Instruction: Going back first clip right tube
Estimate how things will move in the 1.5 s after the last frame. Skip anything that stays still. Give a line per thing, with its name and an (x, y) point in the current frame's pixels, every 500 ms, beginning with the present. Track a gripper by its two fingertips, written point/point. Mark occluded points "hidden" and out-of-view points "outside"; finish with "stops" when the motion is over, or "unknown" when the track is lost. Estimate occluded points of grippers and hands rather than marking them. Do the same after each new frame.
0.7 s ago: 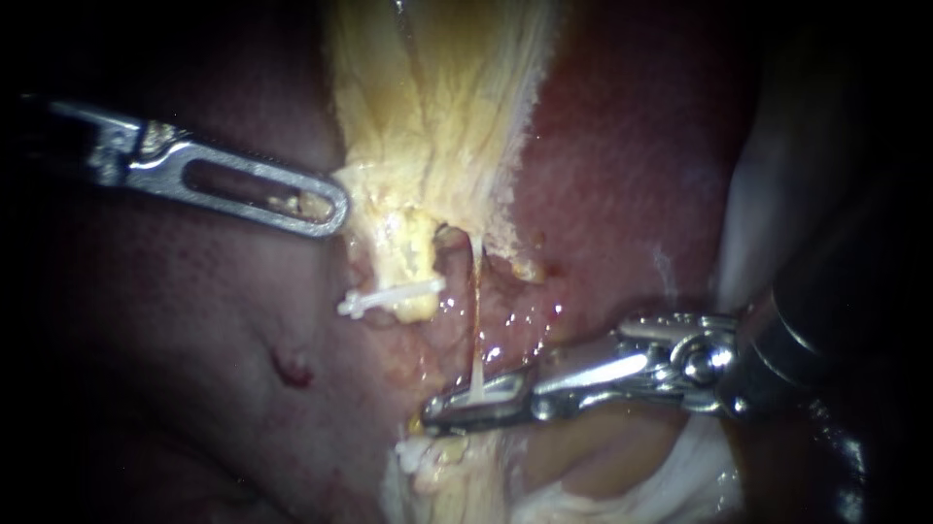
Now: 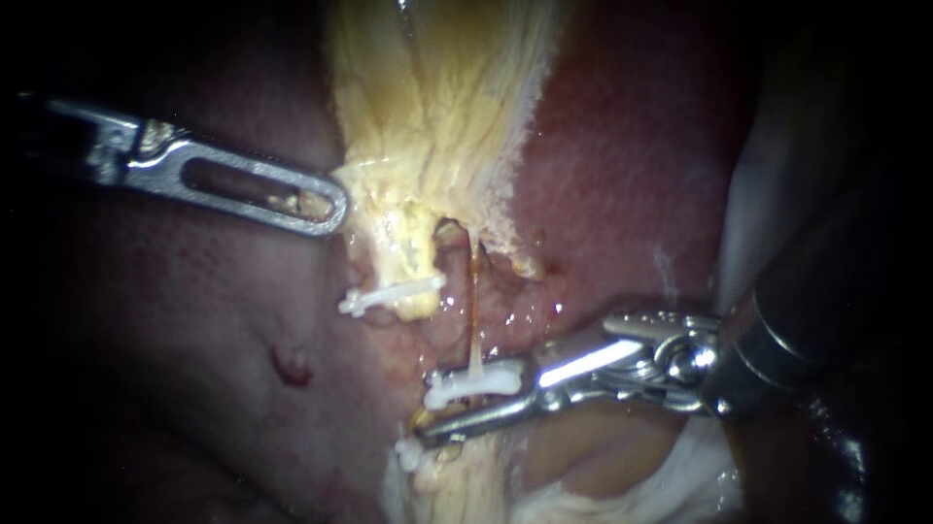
right gripper: (429, 378)/(418, 435) (464, 325)/(455, 401) (534, 277)/(536, 364) (567, 252)/(571, 339)

